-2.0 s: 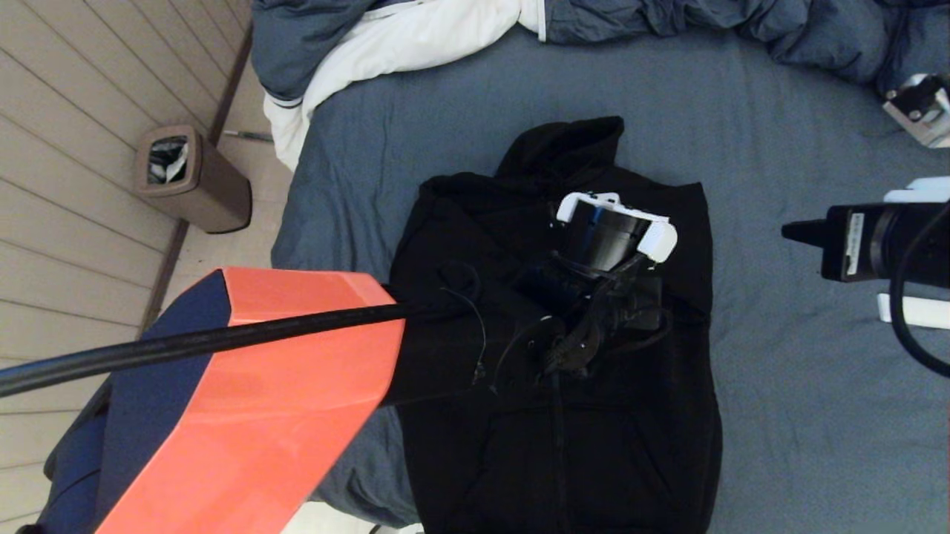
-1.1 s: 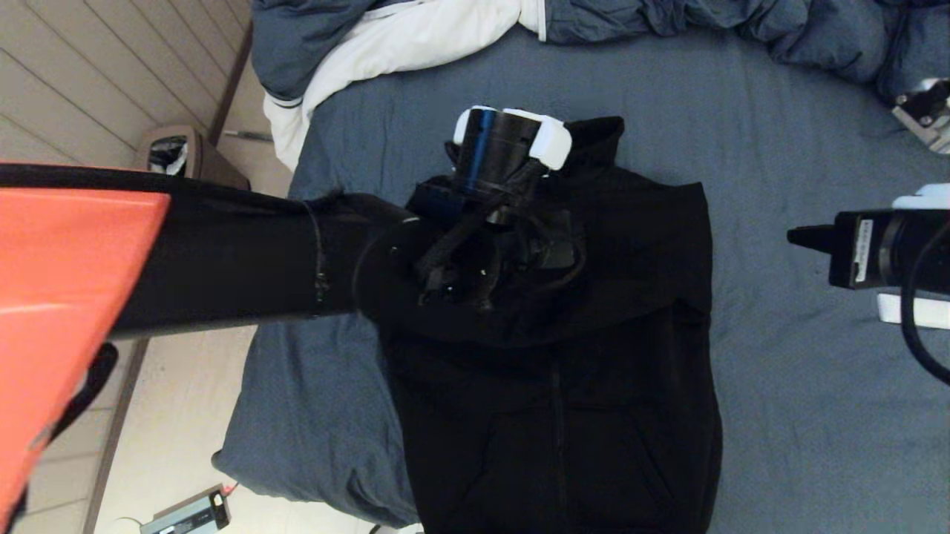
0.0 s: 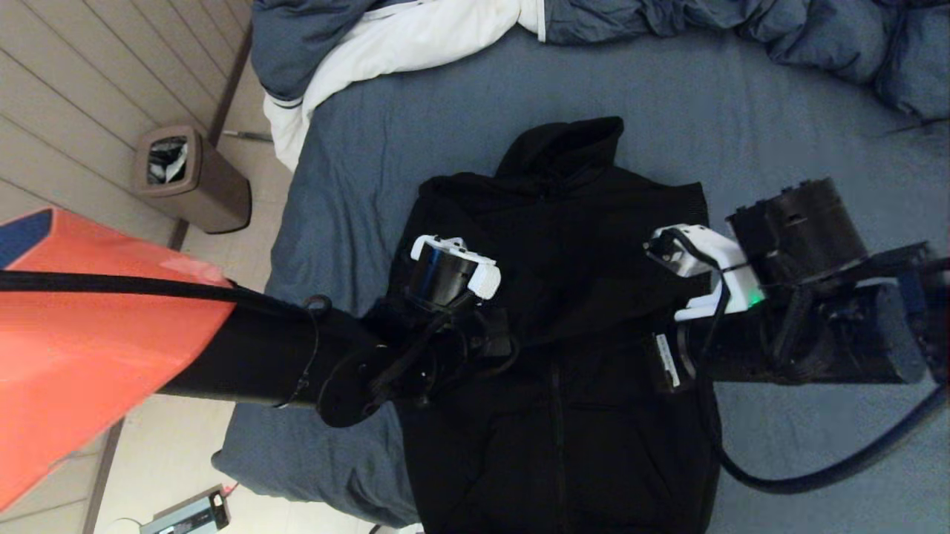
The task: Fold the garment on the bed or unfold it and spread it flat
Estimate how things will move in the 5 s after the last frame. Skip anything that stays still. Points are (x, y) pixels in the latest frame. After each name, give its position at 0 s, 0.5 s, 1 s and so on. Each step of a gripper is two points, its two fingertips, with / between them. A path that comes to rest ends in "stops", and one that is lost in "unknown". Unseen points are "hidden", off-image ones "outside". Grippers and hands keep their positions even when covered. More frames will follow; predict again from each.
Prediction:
robot's left gripper: (493, 323)/(494, 323) (502, 324)/(503, 324) (478, 316)/(479, 316) (452, 296)/(454, 295) (459, 291)/(460, 291) (468, 292)/(469, 292) (472, 290)/(473, 290) (459, 278)/(460, 277) (447, 270)/(448, 270) (450, 270)/(452, 270) (485, 277)/(486, 277)
robot's right gripper: (632, 348)/(634, 347) (627, 392)/(629, 392) (656, 401)/(658, 401) (731, 420)/(733, 420) (699, 351)/(701, 351) (606, 302)/(608, 302) (575, 319)/(577, 319) (619, 348)/(621, 347) (661, 352)/(663, 352) (687, 326)/(689, 326) (656, 271)/(658, 270)

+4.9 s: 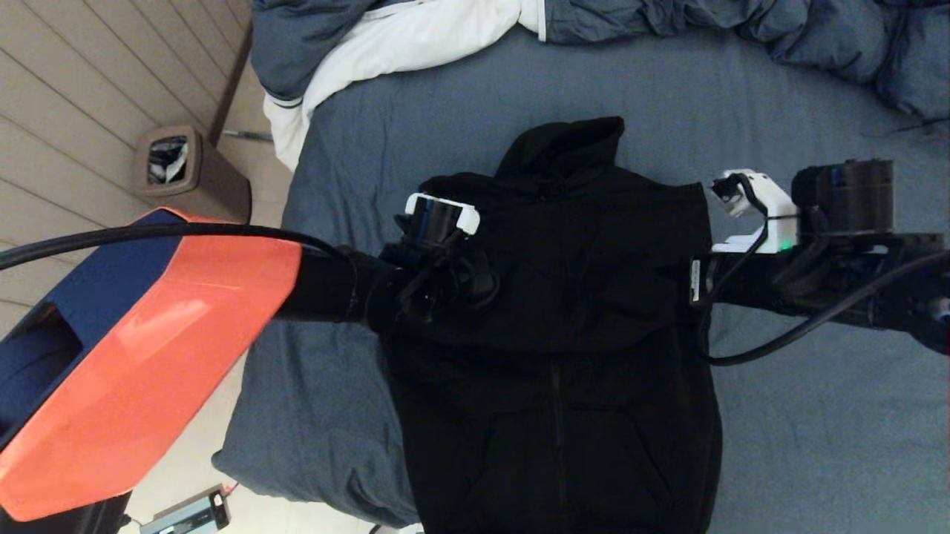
robot's left gripper: (480, 276)/(481, 276) (504, 289)/(505, 289) (486, 290)/(487, 290) (469, 291)/(470, 291) (476, 291)/(477, 291) (500, 293)/(501, 293) (462, 326)/(463, 326) (368, 348)/(369, 347) (321, 323)/(323, 322) (323, 331)/(324, 330) (328, 336)/(329, 336)
robot's right gripper: (663, 269)/(664, 269) (631, 317)/(633, 316) (643, 336)/(644, 336) (654, 327)/(656, 327) (664, 331)/(666, 331) (684, 326)/(686, 326) (710, 366)/(712, 366) (734, 387)/(736, 387) (749, 361)/(751, 361) stops

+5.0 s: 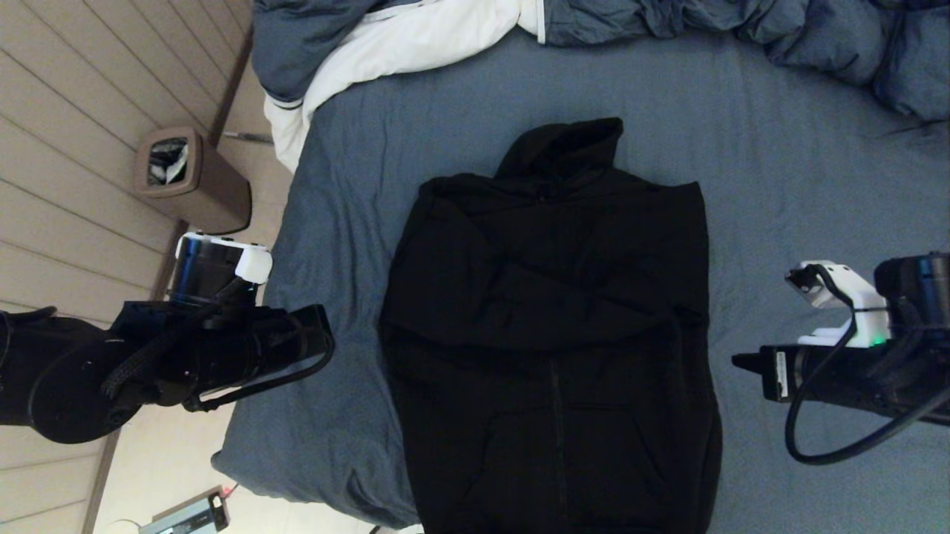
black zip hoodie: (554, 344) (560, 338) (572, 328) (590, 310) (600, 300) stops
robot's left gripper: (328, 336)/(329, 336) (328, 336)/(329, 336) (321, 323)/(323, 323) (318, 318)/(320, 317) (307, 305)/(309, 304) (294, 331)/(296, 330) (267, 376)/(269, 375) (256, 424)/(258, 424) (276, 439)/(296, 437) (280, 465)/(337, 469) (317, 457)/(385, 463)
robot's right gripper: (743, 361)/(745, 361) (744, 360)/(746, 360) (749, 356)/(751, 356) (757, 353)/(759, 353) (766, 351)/(768, 350) (799, 361)/(802, 361) (840, 433)/(843, 433) (875, 500)/(878, 500) outside outside outside

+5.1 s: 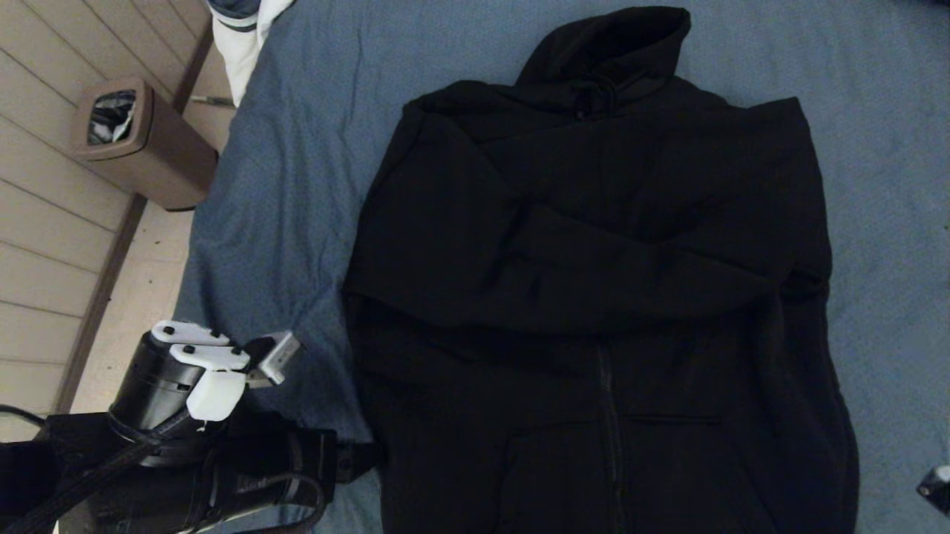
robot's left gripper: (329, 443)/(396, 447) (345, 424)/(411, 425) (348, 421)/(413, 421) (346, 413)/(411, 411) (346, 381)/(411, 374) (355, 406)/(424, 402) (382, 420)/(456, 421) (395, 440)/(456, 442) (420, 414)/(456, 413) (404, 364)/(438, 360) (367, 274)/(395, 268)
robot's right gripper: outside outside outside (783, 527)/(786, 525) (751, 409)/(755, 409) (721, 376)/(725, 377) (714, 368)/(717, 368) (709, 358)/(712, 358) (710, 358)/(713, 358) (710, 361)/(714, 361) (710, 367)/(713, 367)

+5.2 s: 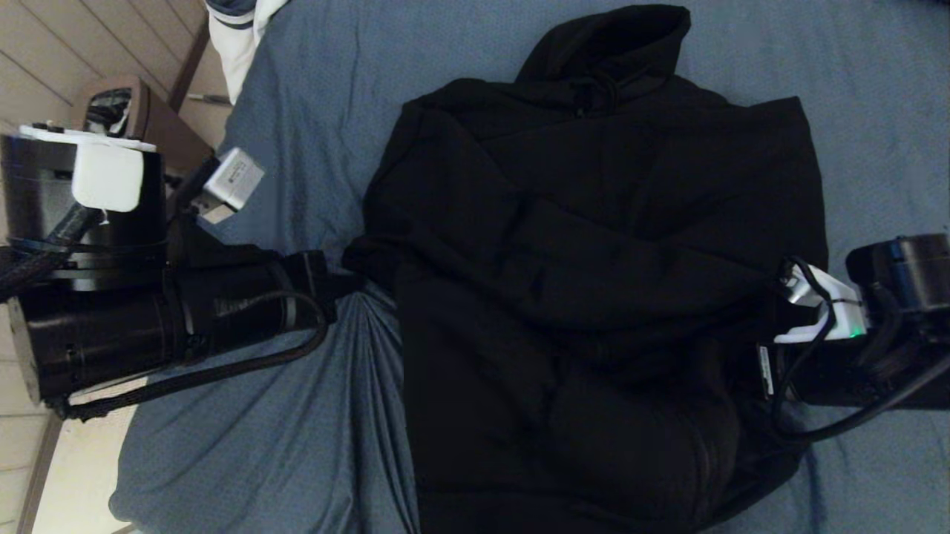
black zip hoodie: (595, 292) (595, 292) (595, 292) (595, 292) (595, 292) (595, 292) (595, 292) (595, 292) (591, 287) (581, 273) (571, 259)
robot's left gripper: (362, 263)/(364, 263) (353, 263)/(355, 262) (357, 266)/(359, 266) (355, 276)/(357, 276) (352, 279)/(353, 279) (349, 276)/(350, 276) (342, 271)/(346, 270) (311, 257)/(360, 248) (269, 235)/(337, 217) (300, 274)/(375, 261) (319, 277)/(395, 265)
robot's right gripper: (710, 369)/(713, 369) (711, 375)/(715, 375) (711, 370)/(714, 370) (714, 368)/(717, 368) (716, 369)/(719, 370) (718, 369)/(722, 369) (718, 371)/(722, 371) (718, 369)/(722, 369) (715, 322)/(718, 322) (688, 247)/(691, 247) (668, 223)/(671, 224)

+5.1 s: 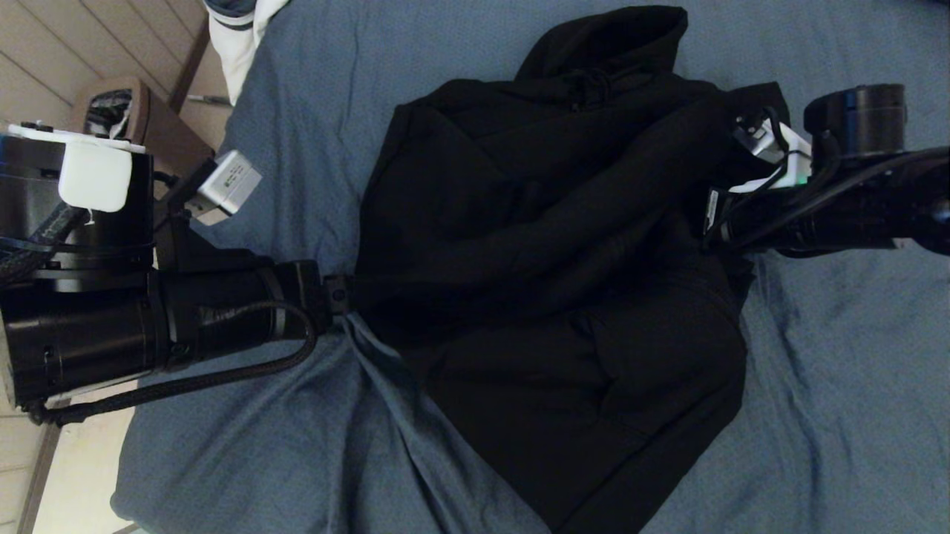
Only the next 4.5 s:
black zip hoodie: (568, 255) (569, 256) (570, 258) (570, 258) (570, 258) (571, 259) (573, 262) (573, 246) (572, 227) (572, 207)
robot's left gripper: (326, 283)/(403, 273) (385, 341)/(473, 356) (444, 404)/(537, 436) (483, 396)/(576, 421) (484, 402)/(576, 423) (492, 402)/(562, 417) (547, 426)/(552, 427) (568, 371)/(573, 372) (527, 250)/(531, 249) (467, 221)/(470, 219)
robot's right gripper: (667, 224)/(669, 224) (662, 234)/(665, 235) (661, 242)/(664, 243) (664, 245)/(667, 246) (664, 249)/(667, 250) (665, 250)/(669, 250) (664, 251)/(667, 252) (663, 247)/(666, 248) (668, 229)/(671, 230) (699, 181)/(702, 182)

